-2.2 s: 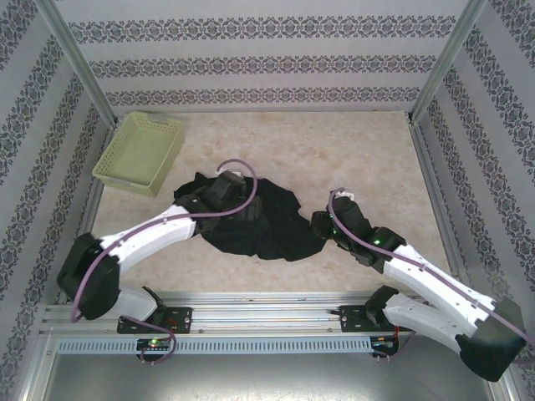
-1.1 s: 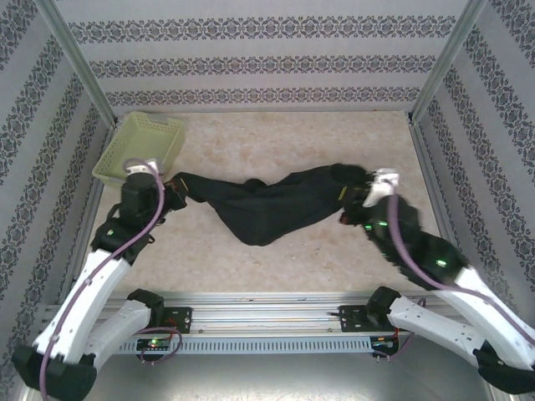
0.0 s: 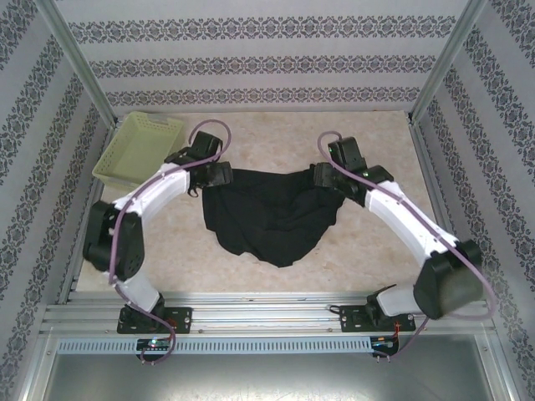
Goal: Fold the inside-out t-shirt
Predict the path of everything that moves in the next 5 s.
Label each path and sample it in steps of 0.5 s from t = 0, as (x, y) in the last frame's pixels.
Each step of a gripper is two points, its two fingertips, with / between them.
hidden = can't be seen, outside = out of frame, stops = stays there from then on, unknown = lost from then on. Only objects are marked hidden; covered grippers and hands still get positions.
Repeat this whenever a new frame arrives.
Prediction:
black t-shirt: (273, 210) (274, 211) (274, 211) (269, 215) (270, 224) (270, 226) (270, 226) (270, 226) (268, 226) (263, 226) (264, 226)
robot's left gripper: (200, 180)/(224, 175) (210, 228)/(231, 226) (225, 222)/(225, 222) (201, 179)/(201, 179) (210, 199)/(231, 199) (263, 211)/(284, 220) (278, 217)/(278, 217) (252, 217)/(252, 217) (247, 215)/(247, 215) (228, 214)/(231, 214) (256, 215)/(275, 220)
robot's right gripper: (321, 174)/(342, 176) (297, 232)/(320, 235) (307, 222)/(307, 222) (338, 190)/(338, 190) (311, 186)/(311, 186) (301, 183)/(301, 183) (310, 182)/(311, 182) (301, 192)/(317, 194) (294, 221)/(302, 221) (313, 217)/(314, 217) (304, 229)/(304, 229)

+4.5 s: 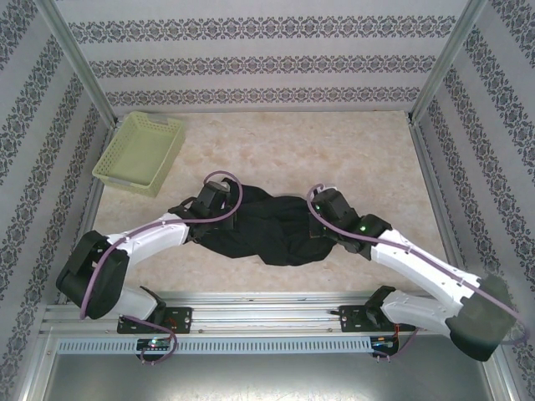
robot's left gripper: (228, 215)/(231, 215) (256, 215)/(276, 221) (261, 235)/(261, 235) (255, 245)/(255, 245) (260, 235)/(260, 235) (260, 234)/(260, 234) (247, 216)/(247, 216) (243, 221)/(246, 222) (250, 212)/(269, 219) (271, 223)/(285, 226) (274, 221)/(274, 221)
robot's right gripper: (314, 217)/(314, 217) (304, 229)/(304, 229) (326, 233)/(326, 233) (328, 242)/(339, 243) (291, 242)/(307, 239) (289, 227)/(291, 227) (292, 221)/(292, 221) (311, 223)/(311, 223) (295, 227)/(295, 227) stops

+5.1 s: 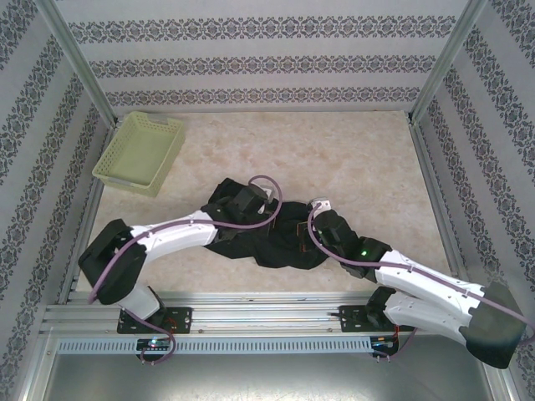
robot's left gripper: (271, 220)/(271, 220) (252, 219)/(252, 219) (261, 239)/(261, 239) (257, 239)/(257, 239) (258, 242)/(258, 242) (244, 227)/(258, 235) (261, 232)/(275, 242) (264, 234)/(268, 237) (256, 225)/(256, 225) (244, 221)/(244, 221) (252, 228)/(252, 228)
robot's right gripper: (300, 226)/(300, 226) (304, 229)/(307, 228) (298, 235)/(307, 233) (284, 241)/(293, 238) (290, 230)/(303, 229) (285, 232)/(293, 230) (294, 227)/(307, 225) (295, 235)/(310, 234) (300, 234)/(301, 234) (299, 233)/(303, 233) (276, 240)/(283, 237)

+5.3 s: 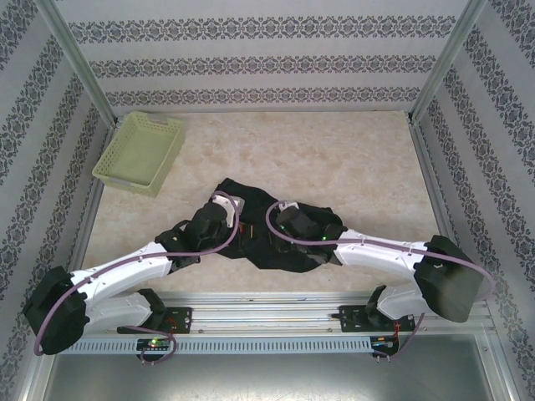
black t-shirt: (264, 229) (264, 229) (264, 229) (264, 229) (263, 229) (257, 226) (254, 224) (253, 221) (247, 215) (240, 209) (238, 209)
robot's left gripper: (251, 228)/(251, 228) (250, 228)/(250, 228) (249, 228)/(249, 228) (257, 225)/(263, 226) (250, 205)/(269, 206) (224, 199)/(233, 197) (216, 197)/(220, 197) (268, 219)/(289, 230) (258, 208)/(258, 208) (254, 203)/(254, 203) (247, 199)/(247, 199)
robot's right gripper: (274, 235)/(282, 233) (273, 222)/(287, 219) (273, 224)/(277, 223) (292, 222)/(292, 222) (307, 236)/(307, 236) (317, 249)/(317, 249) (323, 252)/(323, 252) (320, 250)/(320, 250) (308, 245)/(308, 245) (304, 234)/(304, 234) (299, 255)/(313, 251)

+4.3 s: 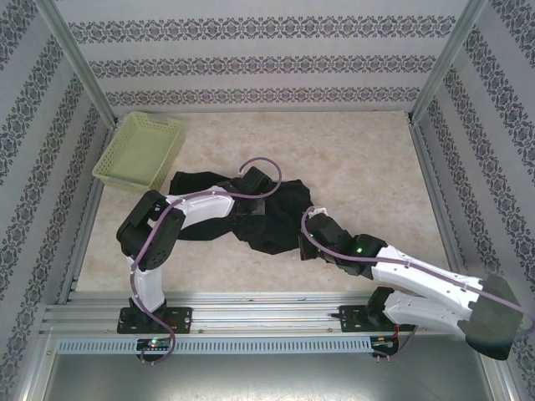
robot's left gripper: (253, 204)/(253, 204) (246, 198)/(246, 198) (247, 199)/(247, 199) (247, 199)/(247, 199) (242, 199)/(242, 199) (244, 201)/(244, 201) (249, 199)/(249, 199) (248, 199)/(248, 199) stops
robot's right gripper: (303, 239)/(304, 239) (311, 246)/(323, 245) (282, 243)/(290, 240) (272, 238)/(280, 235) (285, 226)/(285, 226) (310, 234)/(310, 234) (318, 235)/(326, 237) (301, 233)/(310, 234) (295, 224)/(301, 226) (296, 222)/(302, 224) (307, 220)/(307, 220)

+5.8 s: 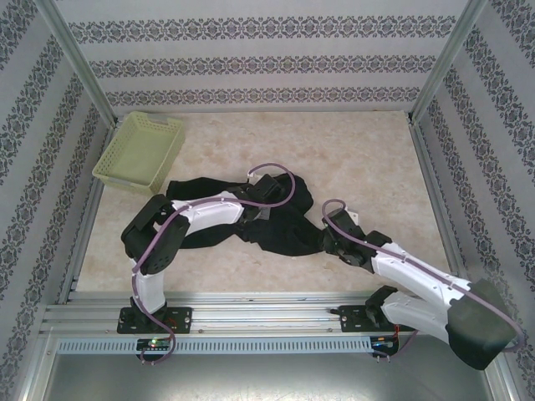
black t-shirt: (244, 214) (244, 213) (247, 212) (253, 213) (256, 213) (259, 214) (269, 209) (297, 177) (295, 185) (300, 188) (280, 205)
robot's left gripper: (254, 204)/(254, 204) (226, 195)/(242, 196) (177, 217)/(196, 213) (193, 219)/(200, 218) (197, 215)/(200, 214) (194, 217)/(205, 215) (203, 176)/(203, 176) (183, 131)/(183, 131) (184, 139)/(184, 139) (149, 144)/(149, 144) (148, 121)/(148, 121)
robot's right gripper: (325, 238)/(336, 241) (290, 239)/(309, 236) (331, 220)/(331, 220) (337, 226)/(337, 226) (345, 220)/(345, 220) (345, 220)/(345, 220) (378, 182)/(378, 182) (435, 138)/(435, 138) (406, 130)/(406, 130) (447, 150)/(447, 150) (447, 131)/(447, 131)

